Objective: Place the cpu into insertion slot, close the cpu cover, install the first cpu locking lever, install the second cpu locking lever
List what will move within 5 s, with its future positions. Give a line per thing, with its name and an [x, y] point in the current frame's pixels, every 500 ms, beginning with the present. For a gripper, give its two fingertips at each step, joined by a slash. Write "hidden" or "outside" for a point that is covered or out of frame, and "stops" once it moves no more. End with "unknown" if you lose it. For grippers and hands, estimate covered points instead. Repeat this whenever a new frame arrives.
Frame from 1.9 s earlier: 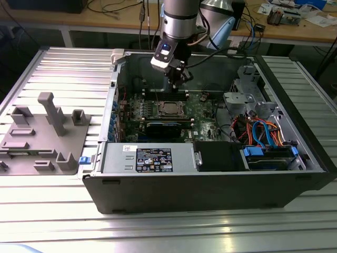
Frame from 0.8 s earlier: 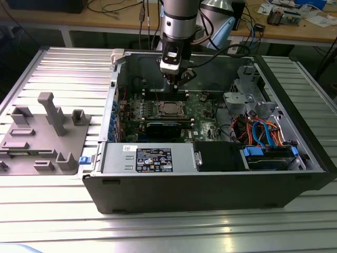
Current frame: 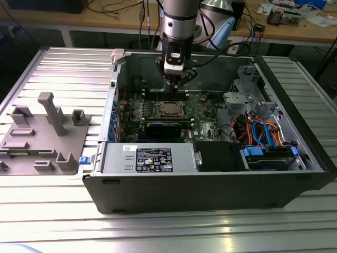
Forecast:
gripper: [173, 92]/[173, 92] [173, 92]/[173, 92] [171, 92]/[171, 92] [171, 93]/[171, 93] [171, 93]/[171, 93] [170, 93]/[169, 93] [168, 93]/[167, 93] [163, 93]/[163, 93] [156, 95]/[156, 95] [152, 95]/[152, 95] [150, 93]/[150, 93]

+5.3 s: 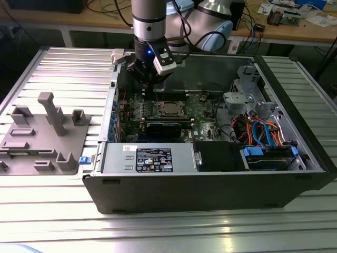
metal CPU locking lever: [156, 92] [157, 92] [158, 93] [158, 93] [161, 93] [163, 95] stops
gripper: [150, 92]/[150, 92] [150, 89]/[150, 89] [151, 89]/[151, 89] [154, 89]/[154, 89] [157, 89]/[157, 89] [163, 90]/[163, 90] stops

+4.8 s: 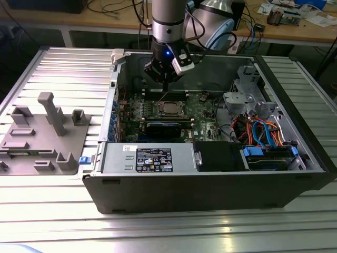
metal CPU locking lever: [164, 95] [164, 95] [165, 96] [166, 98] [167, 99] [167, 99] stops
gripper: [165, 90]/[165, 90] [165, 90]/[165, 90] [167, 91]/[167, 91] [170, 92]/[170, 92] [172, 95]/[172, 95] [173, 98]/[173, 98] stops

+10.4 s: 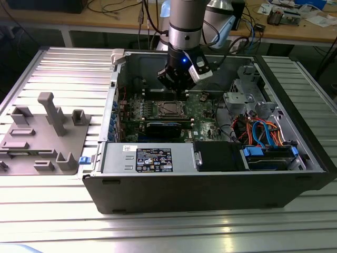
gripper: [178, 98]/[178, 98] [178, 101]/[178, 101] [178, 103]/[178, 103] [177, 107]/[177, 107] [174, 108]/[173, 108] [168, 110]/[168, 110] [160, 116]/[160, 116] stops

